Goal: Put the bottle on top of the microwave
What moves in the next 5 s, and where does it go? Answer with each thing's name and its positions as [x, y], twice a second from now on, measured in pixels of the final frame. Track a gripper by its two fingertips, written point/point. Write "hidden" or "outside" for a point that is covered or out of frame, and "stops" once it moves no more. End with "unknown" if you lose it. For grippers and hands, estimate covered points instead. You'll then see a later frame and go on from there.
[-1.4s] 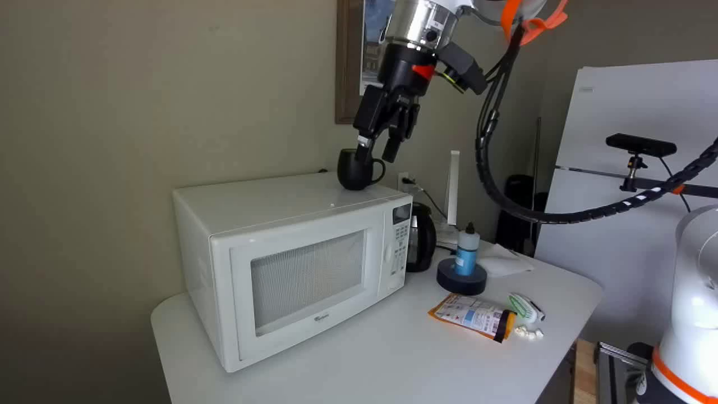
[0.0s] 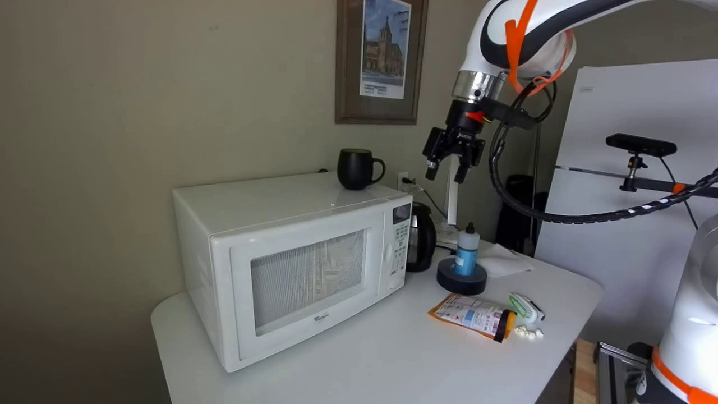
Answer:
gripper: [457, 183]/[430, 180] [494, 197]/[467, 197] [506, 197]/[479, 199] [515, 210]/[490, 211] [512, 209]/[488, 210] [495, 212]/[473, 215] [480, 224]/[461, 229] [479, 228]/[463, 233] [477, 230]/[467, 234] stops

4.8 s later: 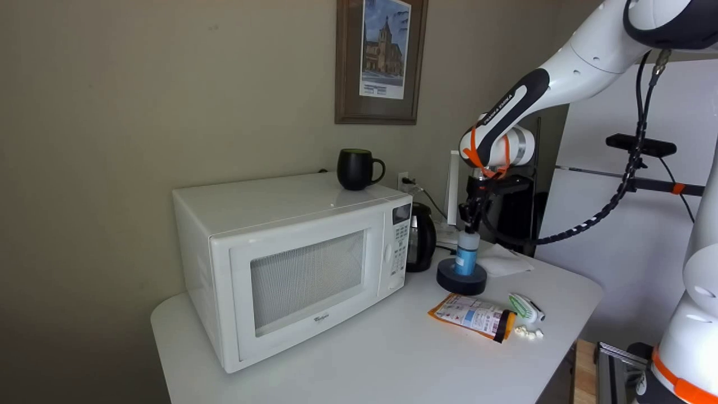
clear bottle with blue label: [466, 257] [466, 241] [468, 209] [470, 178] [457, 172] [393, 135] [344, 137] [343, 150] [332, 152] [330, 155] [329, 159]
gripper: [475, 231]/[469, 233] [477, 215]/[472, 217] [501, 176]/[498, 178] [478, 138]/[477, 141] [472, 137]/[471, 139] [403, 93]/[402, 95] [354, 100]/[351, 102] [350, 113]/[348, 115] [339, 114]/[337, 115] [336, 122]/[333, 123] [337, 113]/[331, 116]

